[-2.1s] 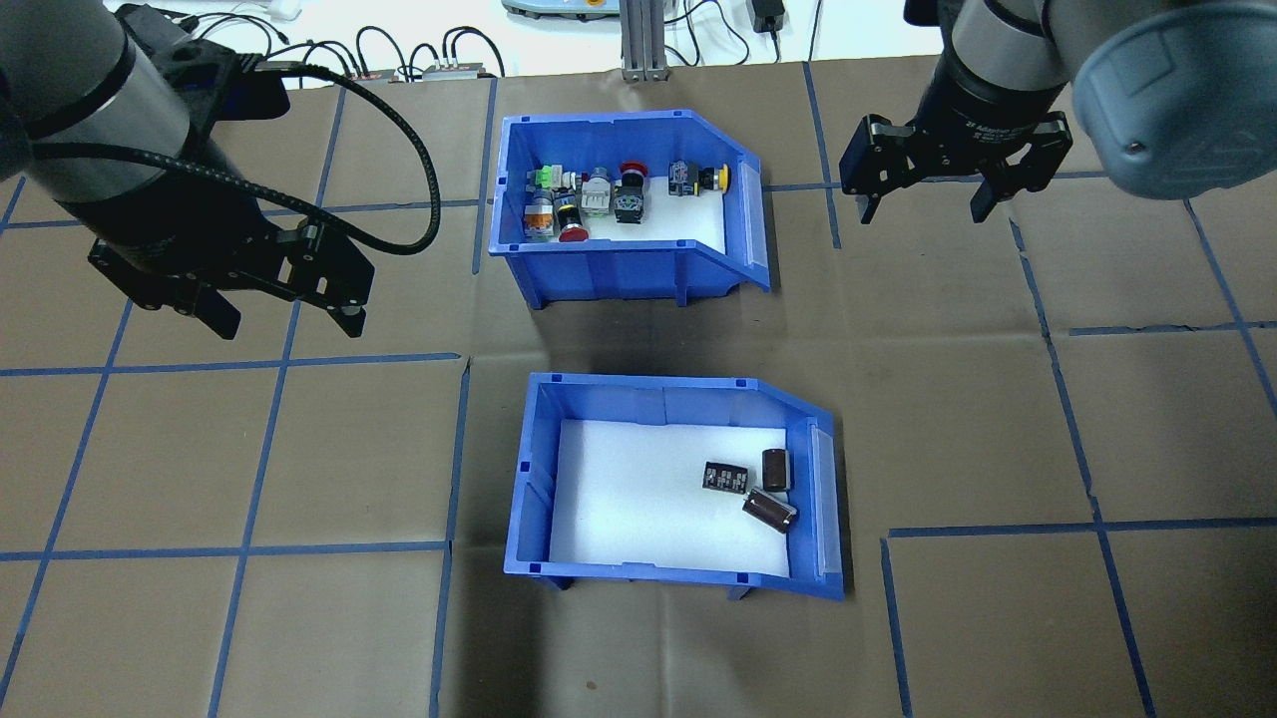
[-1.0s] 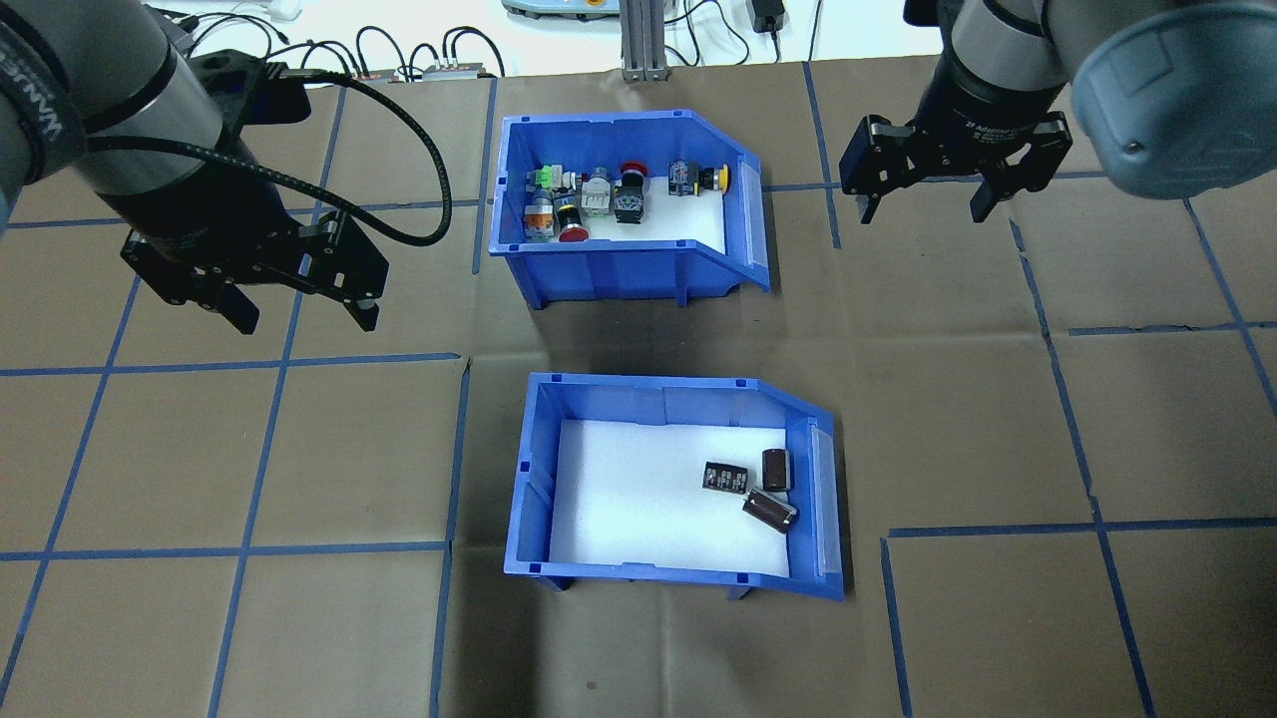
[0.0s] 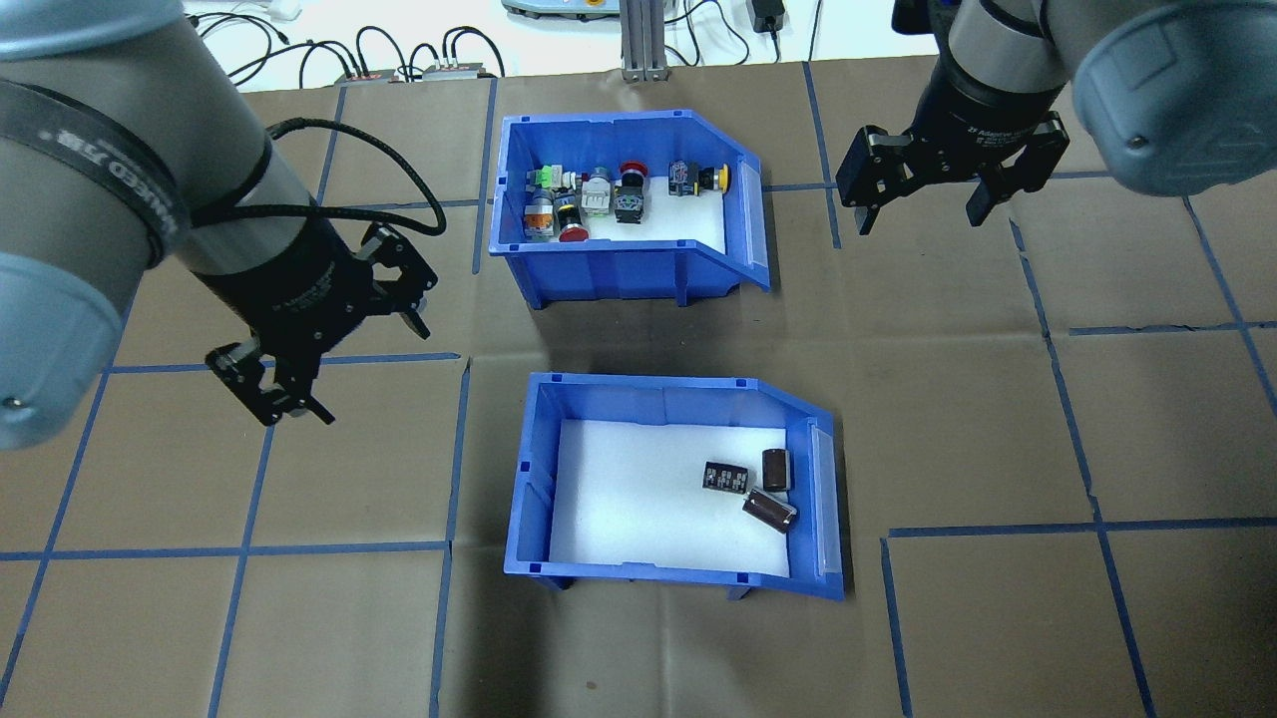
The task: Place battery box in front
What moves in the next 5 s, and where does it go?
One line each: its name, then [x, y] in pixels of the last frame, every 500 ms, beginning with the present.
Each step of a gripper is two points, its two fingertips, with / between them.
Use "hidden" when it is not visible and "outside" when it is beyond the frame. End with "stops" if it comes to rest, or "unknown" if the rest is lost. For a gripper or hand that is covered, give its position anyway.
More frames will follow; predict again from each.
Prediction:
blue bin with black batteries: [674, 485] [674, 485] [674, 485] [674, 485] [674, 485] [674, 485] [676, 503] [690, 503] [677, 492] [643, 464] [577, 409]
blue bin with colored push buttons: [629, 207] [629, 207] [629, 207] [629, 207] [629, 207] [629, 207] [629, 207] [629, 201] [638, 171] [700, 134] [825, 118]
robot's left gripper: [336, 417]/[423, 340] [468, 526]/[511, 427] [557, 606]/[570, 503] [601, 630]/[608, 529] [628, 636]/[632, 546] [634, 618]/[635, 582] [656, 609]/[656, 609] [664, 605]/[664, 605] [647, 590]/[647, 590] [606, 563]/[606, 563] [538, 500]/[538, 499]
robot's right gripper: [865, 227]/[968, 218] [832, 217]/[914, 186] [754, 185]/[803, 129] [635, 195]/[660, 130] [591, 254]/[595, 191] [591, 291]/[594, 231] [594, 280]/[596, 254] [602, 253]/[602, 249] [607, 216]/[607, 212] [678, 171]/[679, 167] [811, 154]/[811, 151]

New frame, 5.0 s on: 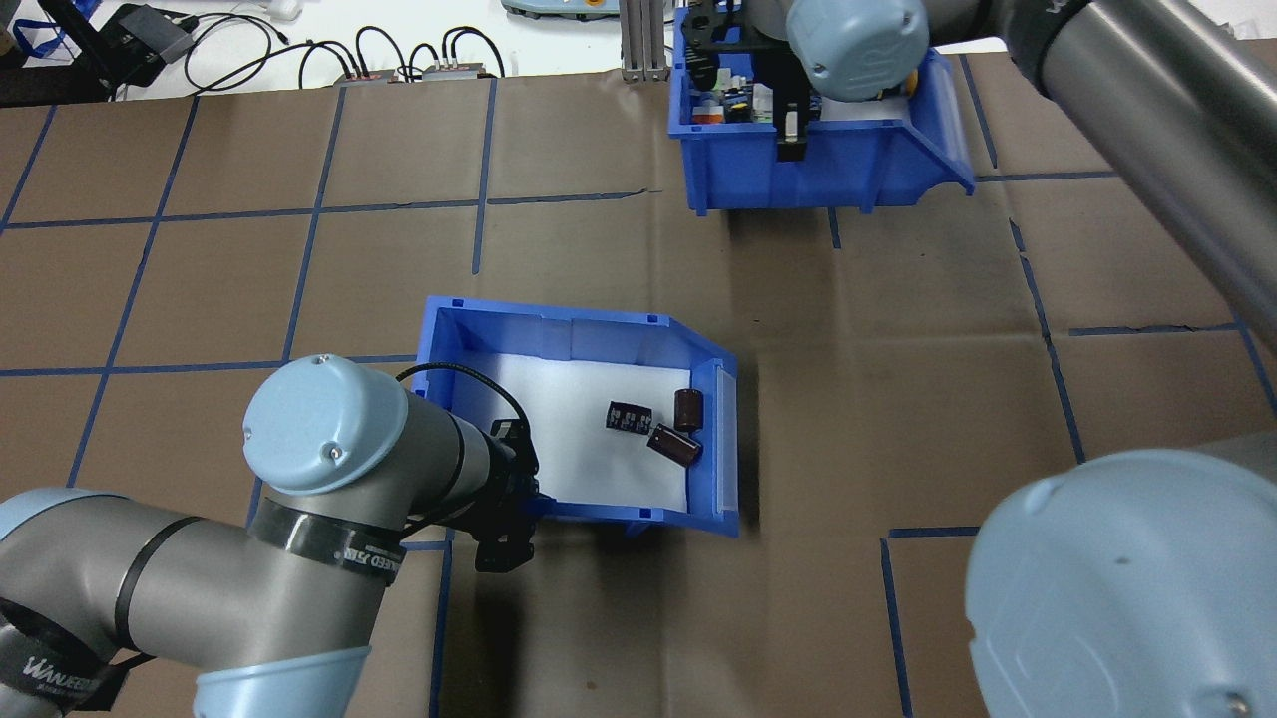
blue bin with black batteries: [577, 415] [584, 330] [623, 251] [657, 216] [680, 217] [688, 226] stops
blue bin with colored push buttons: [816, 116] [943, 150] [1008, 208] [1031, 249] [1034, 266] [1032, 276] [1021, 301] [986, 340] [929, 368] [868, 400] [802, 426]
robot's left gripper: [540, 505]/[540, 504] [551, 408]/[551, 408] [606, 314]/[606, 313] [650, 279]/[650, 278] [674, 287]/[673, 266] [669, 307]/[669, 239] [659, 275]/[666, 204] [568, 296]/[611, 221] [420, 321]/[515, 277] [332, 343]/[437, 340] [288, 376]/[399, 380]
robot's right gripper: [801, 153]/[801, 150] [942, 189]/[941, 185] [1013, 267]/[1012, 263] [1043, 322]/[1042, 318] [1041, 331]/[1040, 326] [1039, 342]/[1038, 337] [1032, 373]/[1031, 368] [979, 419]/[978, 414] [924, 446]/[924, 441] [846, 487]/[846, 481] [778, 520]/[777, 514]

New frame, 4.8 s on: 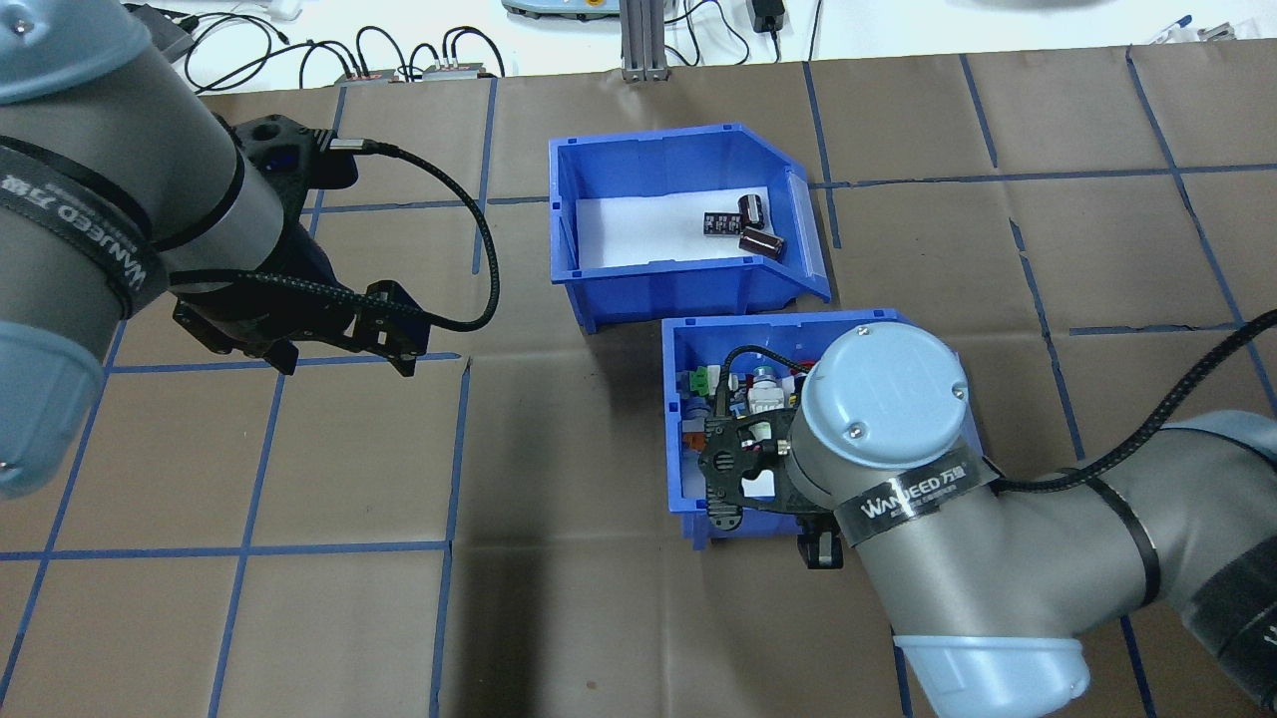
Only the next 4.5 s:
blue bin with colored push buttons: [820, 425] [768, 428] [732, 433] stops
robot's left gripper: [296, 365]/[405, 368] [285, 383]/[396, 385] [278, 381]/[388, 383] [254, 366]/[365, 371] [261, 332]/[369, 336] [259, 309]/[366, 313] stops
robot's right gripper: [801, 514]/[801, 508] [726, 522]/[726, 514] [703, 564]/[704, 474] [713, 567]/[714, 472] [762, 519]/[777, 421] [827, 401]/[892, 332] [860, 324]/[961, 300] [886, 270]/[997, 270] [881, 248]/[989, 253] [880, 249]/[988, 254]

